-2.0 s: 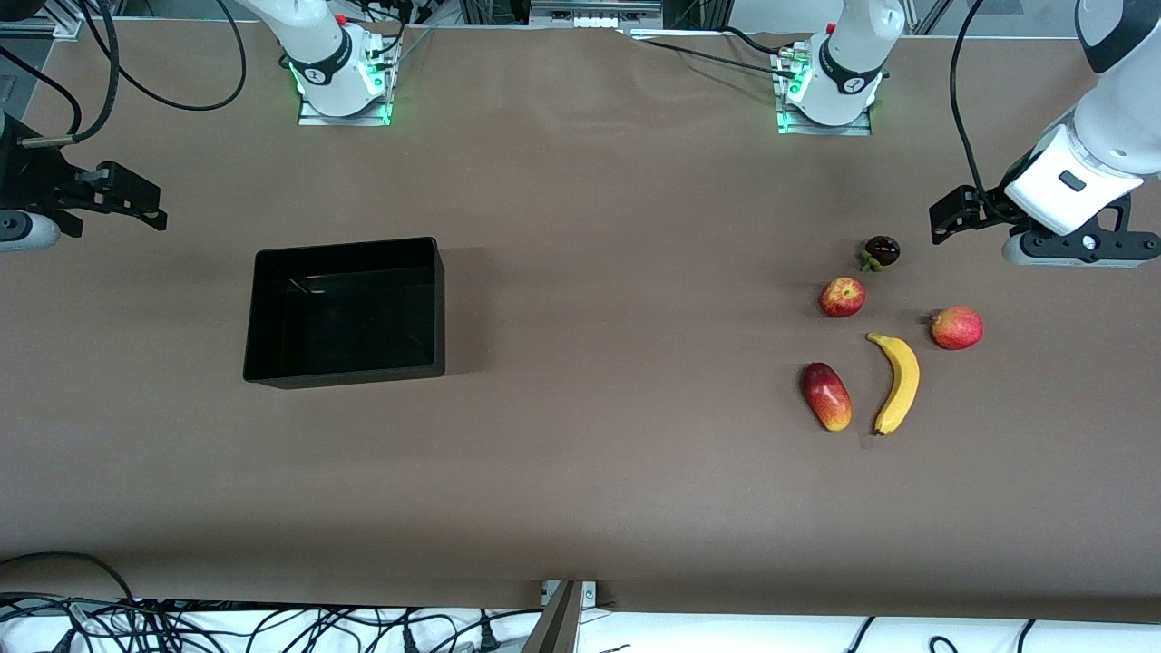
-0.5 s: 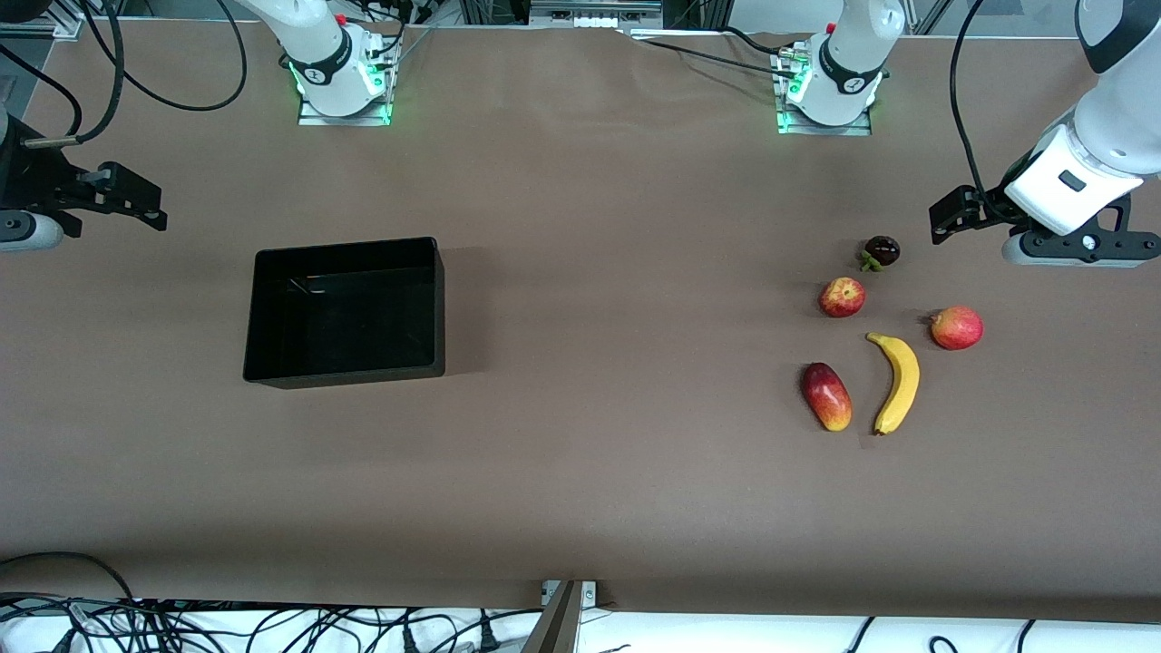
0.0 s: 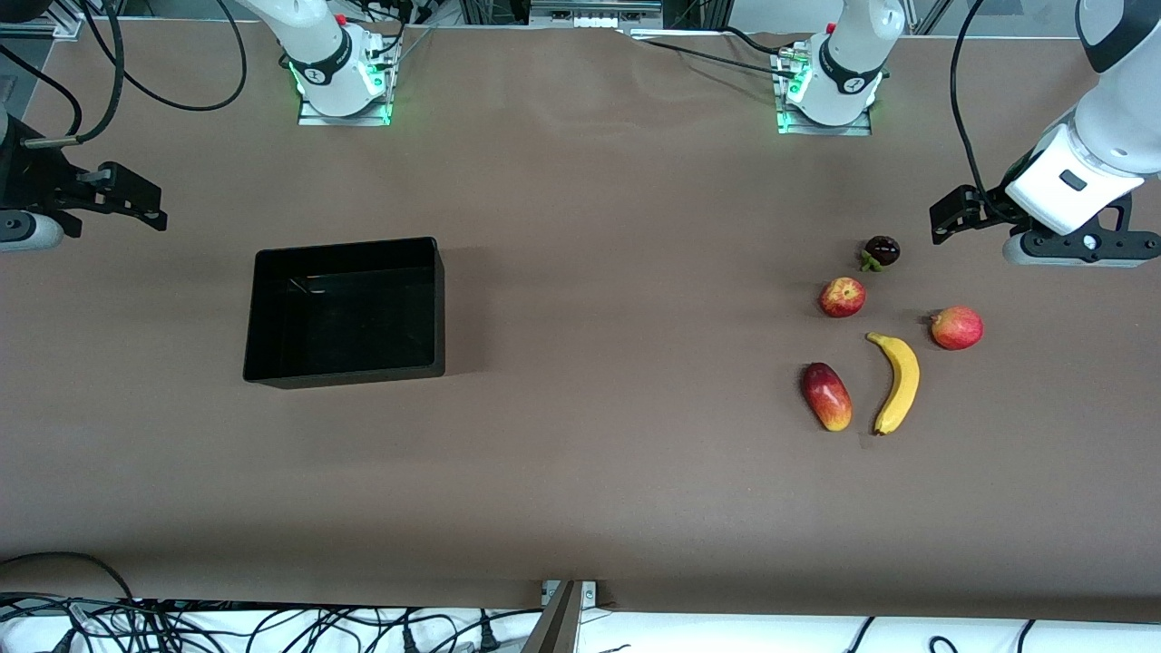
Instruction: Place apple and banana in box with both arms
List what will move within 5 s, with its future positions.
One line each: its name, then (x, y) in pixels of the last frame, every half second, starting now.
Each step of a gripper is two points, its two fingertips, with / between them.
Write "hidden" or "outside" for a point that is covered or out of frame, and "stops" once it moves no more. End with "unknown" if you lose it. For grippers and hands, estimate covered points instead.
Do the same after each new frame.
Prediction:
robot's right gripper: (82, 229)/(161, 223) (82, 230)/(161, 224) (78, 228)/(156, 225) (78, 228)/(156, 226) (78, 228)/(156, 226) (83, 225)/(160, 223) (90, 224)/(166, 222) (100, 227)/(174, 225) (172, 298)/(234, 297) (213, 325)/(264, 328) (243, 312)/(283, 317)

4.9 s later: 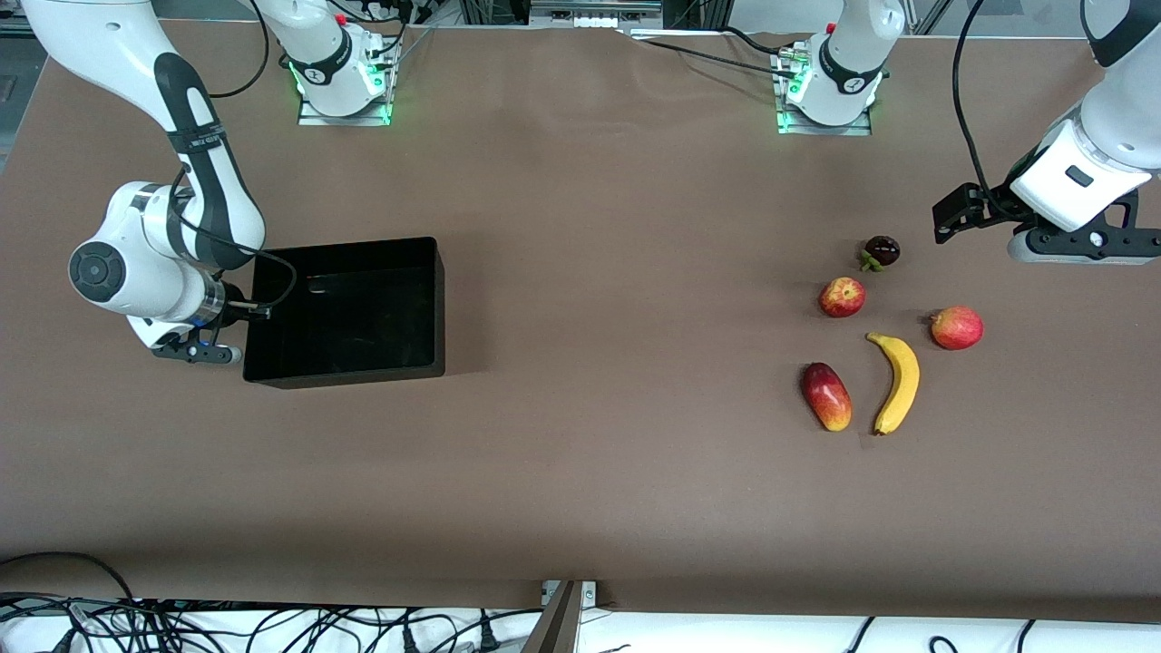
black box: (345, 312) (346, 314) (361, 335) (494, 323) (640, 296) (682, 294) stops
robot's left gripper: (939, 238)/(1010, 239) (939, 238)/(1010, 239) (939, 238)/(1010, 239) (939, 238)/(1010, 239) (939, 238)/(1010, 239) (938, 234)/(1009, 236) (907, 255)/(969, 255) (863, 296)/(917, 296) (828, 294)/(876, 296) (816, 298)/(861, 301) (822, 297)/(857, 299)
robot's right gripper: (239, 314)/(281, 319) (262, 310)/(275, 312) (272, 324)/(274, 324) (406, 312)/(409, 312) (564, 280)/(567, 280) (593, 288)/(595, 288) (596, 293)/(600, 292) (548, 311)/(588, 310) (340, 328)/(400, 330) (226, 277)/(292, 278) (180, 238)/(249, 238)

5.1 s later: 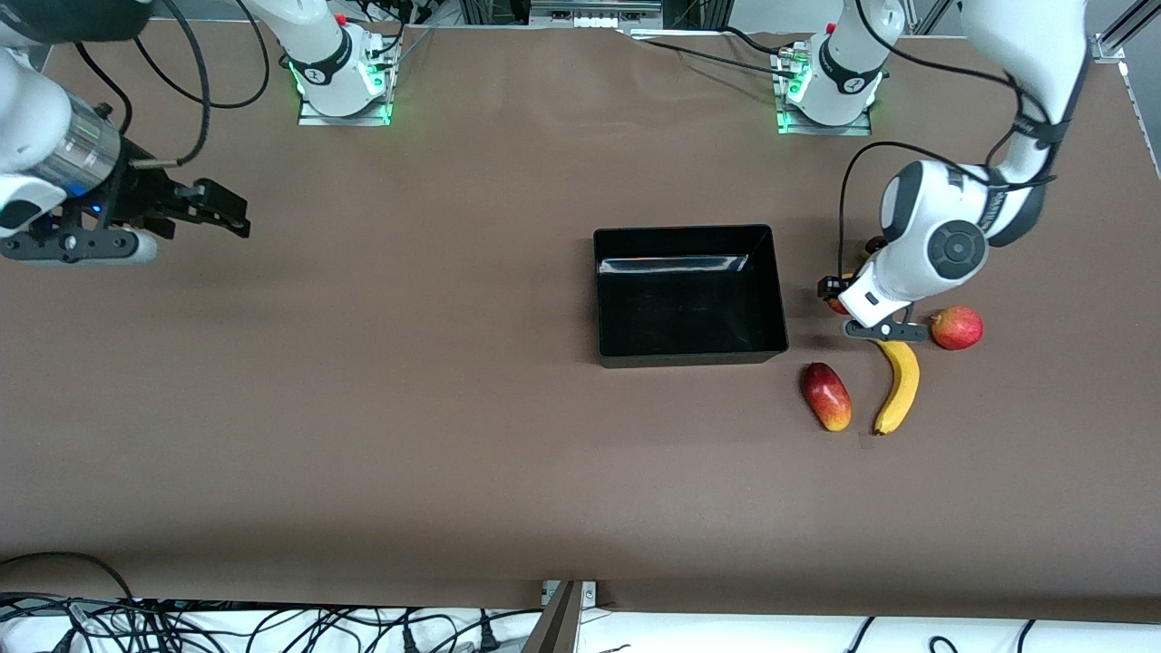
red-yellow apple: (845, 294) (798, 279) (757, 269) (723, 264) stops
yellow banana: (898, 381) (898, 381) (898, 381) (898, 381) (898, 381) (898, 381) (898, 381) (898, 381) (898, 381) (907, 376) (877, 333)
robot's left gripper: (826, 295)/(862, 298) (787, 281)/(825, 285) (726, 272)/(763, 274) (700, 271)/(735, 271) (693, 273)/(727, 273) (694, 271)/(741, 270) (808, 305)/(865, 309) (884, 364)/(934, 384) (887, 381)/(920, 400) (896, 385)/(912, 394) (880, 340)/(898, 349)
robot's right gripper: (174, 231)/(243, 230) (153, 200)/(224, 198) (141, 204)/(214, 201) (116, 206)/(194, 205) (120, 209)/(197, 208) (127, 208)/(205, 207) stops

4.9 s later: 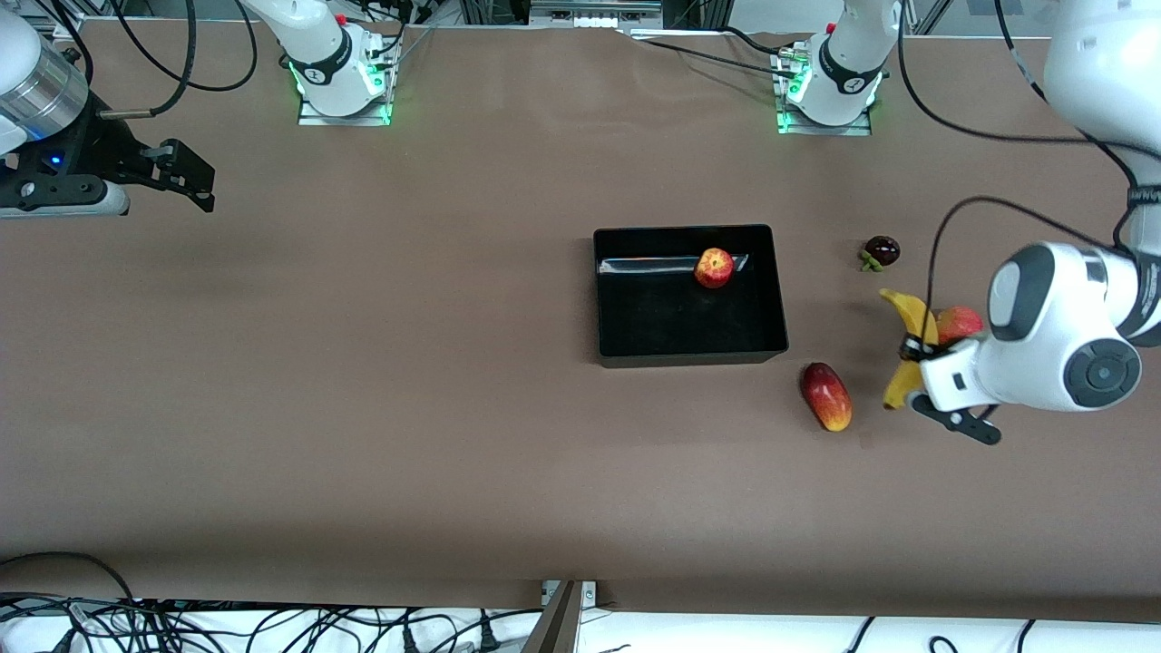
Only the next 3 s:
yellow banana: (912, 346) (764, 292) (674, 278) (665, 286) (655, 294) stops
robot's left gripper: (903, 353)/(921, 361) (757, 299)/(775, 308) (669, 284)/(686, 289) (657, 291)/(673, 295) (647, 298)/(672, 303) (687, 295)/(742, 300) (789, 292)/(856, 303)

